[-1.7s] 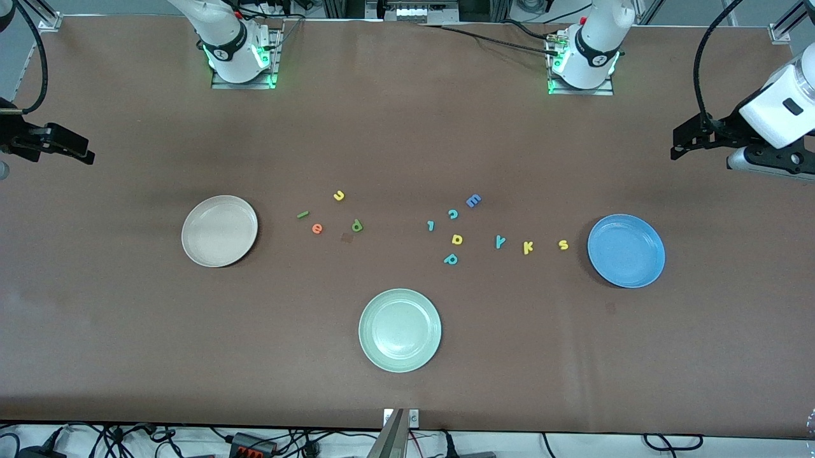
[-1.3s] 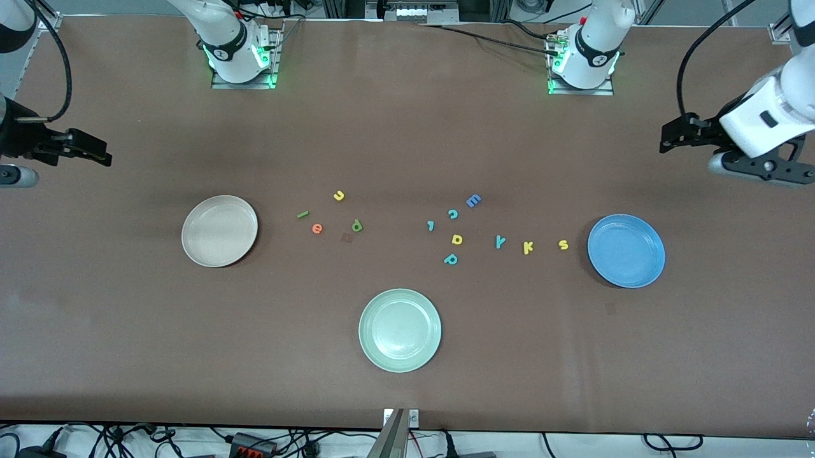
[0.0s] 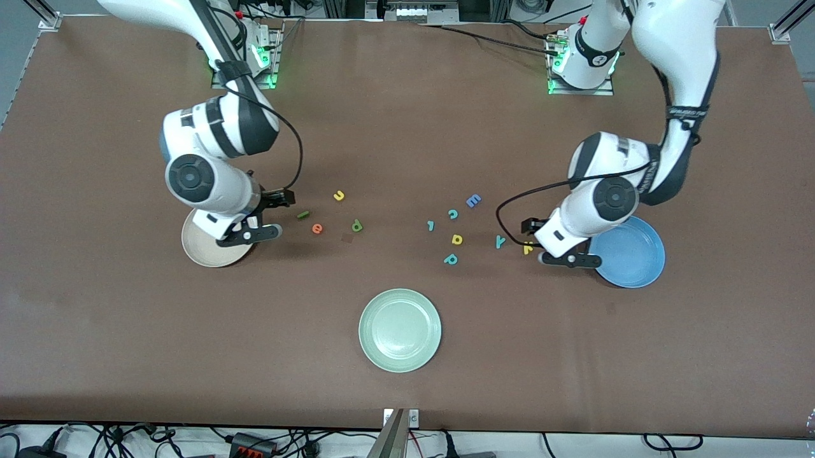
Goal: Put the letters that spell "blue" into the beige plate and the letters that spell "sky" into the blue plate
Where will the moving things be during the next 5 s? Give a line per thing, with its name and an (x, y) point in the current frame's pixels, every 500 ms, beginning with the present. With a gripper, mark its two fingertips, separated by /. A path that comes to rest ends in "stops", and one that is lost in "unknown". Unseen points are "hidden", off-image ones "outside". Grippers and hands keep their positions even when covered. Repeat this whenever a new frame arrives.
yellow letter u: (339, 196) (339, 196) (339, 196) hidden hidden hidden hidden hidden hidden (224, 221) (224, 221)
robot's left gripper: (530, 232)/(565, 234) (515, 242)/(547, 243) (516, 245)/(541, 247) (523, 248)/(532, 248) (546, 243)/(554, 244) (618, 251)/(627, 252) (600, 249)/(618, 252) (567, 244)/(602, 242) (553, 243)/(584, 237) (555, 244)/(575, 240) (556, 245)/(570, 243)
robot's right gripper: (249, 210)/(285, 204) (298, 202)/(333, 197) (322, 196)/(354, 189) (331, 196)/(353, 191) (335, 198)/(350, 195) (336, 201)/(345, 199) (270, 218)/(280, 217) (218, 219)/(229, 219) (218, 220)/(246, 223) (265, 206)/(293, 222) (295, 196)/(314, 216)

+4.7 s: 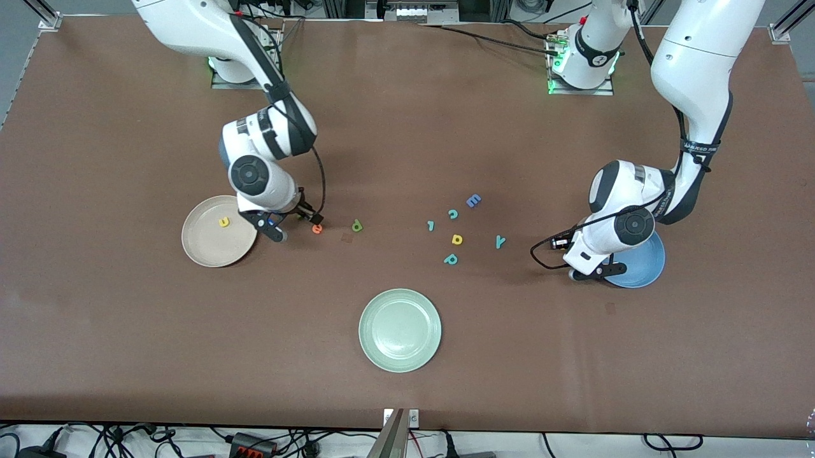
robot's left gripper: (554, 244)/(575, 241) (555, 246)/(570, 243) (558, 246)/(565, 245) (580, 241)/(588, 240) (621, 238)/(628, 238) (603, 235)/(628, 237) (556, 238)/(589, 248) (496, 239)/(528, 246) (485, 237)/(515, 245) (491, 240)/(503, 243) (500, 244)/(510, 246)
robot's right gripper: (289, 198)/(314, 217) (292, 196)/(309, 217) (292, 197)/(307, 218) (297, 205)/(305, 217) (299, 210)/(301, 213) (287, 214)/(289, 216) (241, 218)/(244, 220) (232, 219)/(246, 228) (271, 224)/(303, 236) (325, 221)/(358, 226) (340, 228)/(370, 227)

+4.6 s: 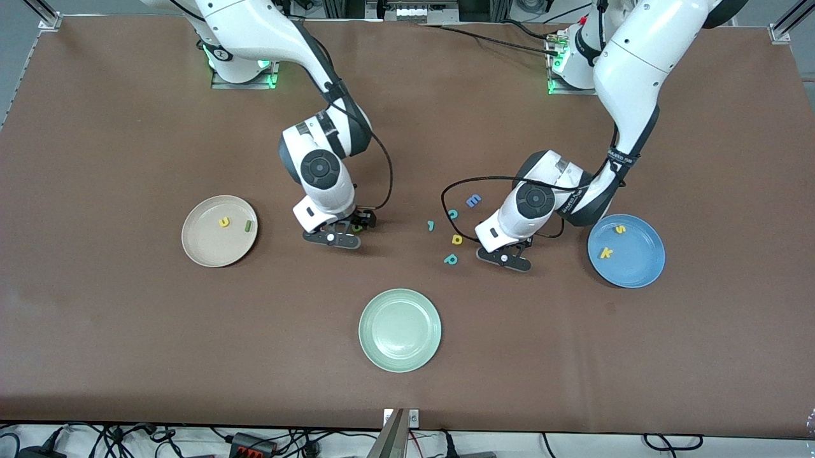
green letter b: (357, 225) hidden hidden hidden hidden hidden hidden hidden (238, 216) stops
robot's left gripper: (491, 240)/(502, 243) (506, 246)/(514, 248) (574, 250)/(583, 253) (621, 246)/(630, 249) (618, 238)/(640, 246) (624, 230)/(661, 243) (660, 202)/(704, 215) (691, 173)/(742, 186) (691, 180)/(744, 191) (682, 162)/(735, 170) (682, 159)/(734, 166)
robot's right gripper: (330, 221)/(363, 226) (342, 228)/(368, 227) (351, 227)/(367, 226) (351, 231)/(362, 231) (301, 239)/(312, 240) (228, 223)/(239, 224) (224, 217)/(241, 217) (232, 244)/(268, 241) (301, 249)/(335, 240) (292, 254)/(325, 247) (294, 243)/(327, 242)

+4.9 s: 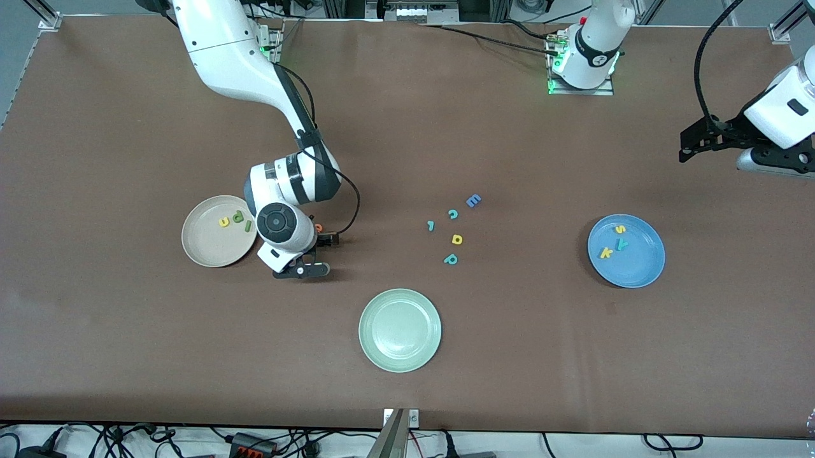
robot's right gripper: (295, 245)/(328, 243) (295, 233)/(328, 234) (297, 230)/(330, 232) (298, 229)/(329, 231) (309, 227)/(334, 229) (309, 228)/(332, 230) (315, 230)/(324, 230) (284, 235)/(294, 236) (211, 235)/(221, 235) (201, 237)/(213, 236) (184, 248)/(218, 247)

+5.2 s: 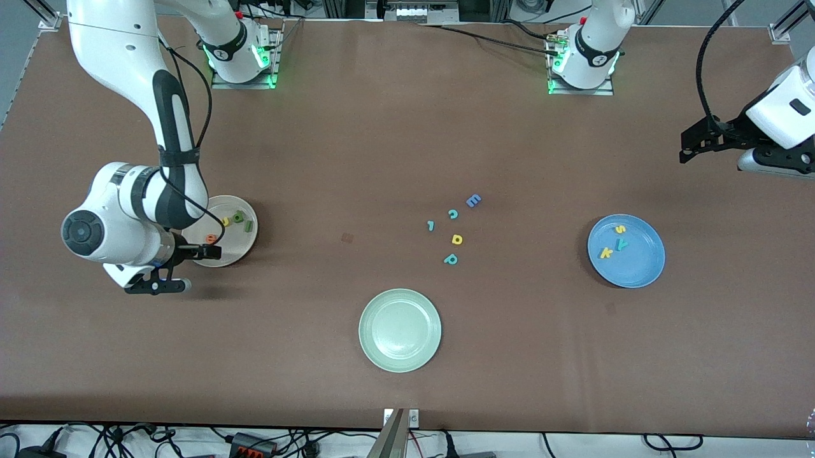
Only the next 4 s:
robot's right gripper: (182, 257)/(217, 255) (177, 272)/(214, 274) (109, 248)/(152, 255) (11, 185)/(65, 191) (23, 170)/(75, 175) (27, 164)/(80, 167) (30, 154)/(82, 156) (23, 150)/(76, 153) (20, 149)/(74, 152)

